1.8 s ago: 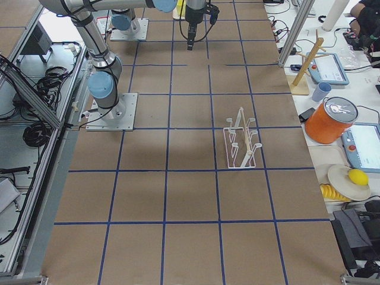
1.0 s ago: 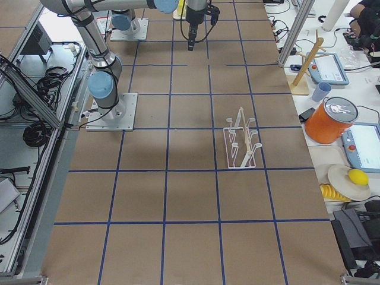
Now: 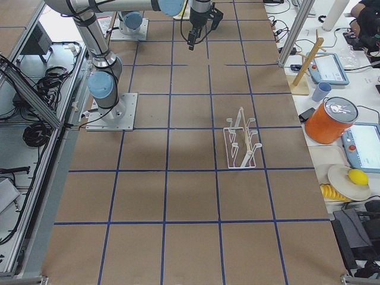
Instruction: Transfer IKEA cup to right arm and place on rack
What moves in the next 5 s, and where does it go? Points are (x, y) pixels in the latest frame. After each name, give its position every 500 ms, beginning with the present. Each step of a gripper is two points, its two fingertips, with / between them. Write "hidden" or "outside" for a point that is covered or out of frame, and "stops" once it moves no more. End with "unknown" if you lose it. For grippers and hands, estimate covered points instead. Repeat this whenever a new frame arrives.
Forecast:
robot's left gripper: outside outside outside/(195, 0) (199, 1)/(194, 6) (200, 1)/(196, 6) (200, 0)/(195, 5) (199, 1)/(195, 6) (198, 4)/(196, 6) (199, 2)/(199, 2) outside outside
robot's right gripper: (198, 38)/(192, 49) (208, 26)/(197, 38) (216, 11)/(201, 21) (216, 11)/(201, 20) (216, 12)/(200, 21) (219, 3)/(203, 10) outside/(206, 2) stops

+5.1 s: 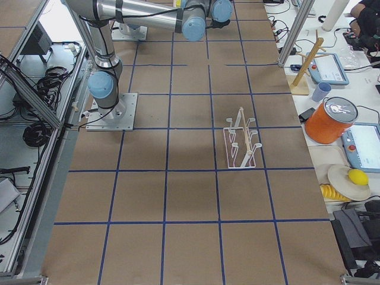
robot's right gripper: outside/(206, 1) outside outside outside outside outside outside outside outside stops

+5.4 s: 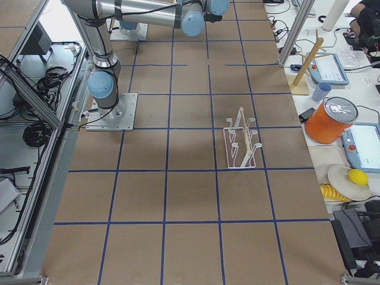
light blue cup: hidden hidden (207, 26) (211, 48) (214, 69) (218, 85) (222, 99) (226, 112) (227, 113) (228, 115) (228, 119)
robot's right gripper: outside (217, 3)/(205, 3) (220, 23)/(207, 25) (220, 40)/(209, 45) (221, 61)/(210, 67) (226, 84)/(216, 90) (231, 100)/(222, 106) (233, 106)/(223, 112) (234, 107)/(225, 113) (235, 108)/(226, 114) (238, 109)/(226, 117)

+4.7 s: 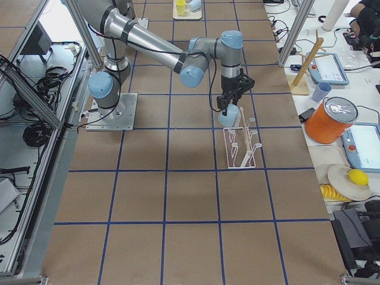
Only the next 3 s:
light blue cup: (229, 116) (228, 122) (227, 125) stops
robot's right gripper: (235, 110)/(225, 116) (240, 108)/(226, 117) (236, 100)/(222, 109) (220, 78)/(208, 87) (209, 53)/(202, 65) (199, 45)/(196, 57) (198, 43)/(195, 55)

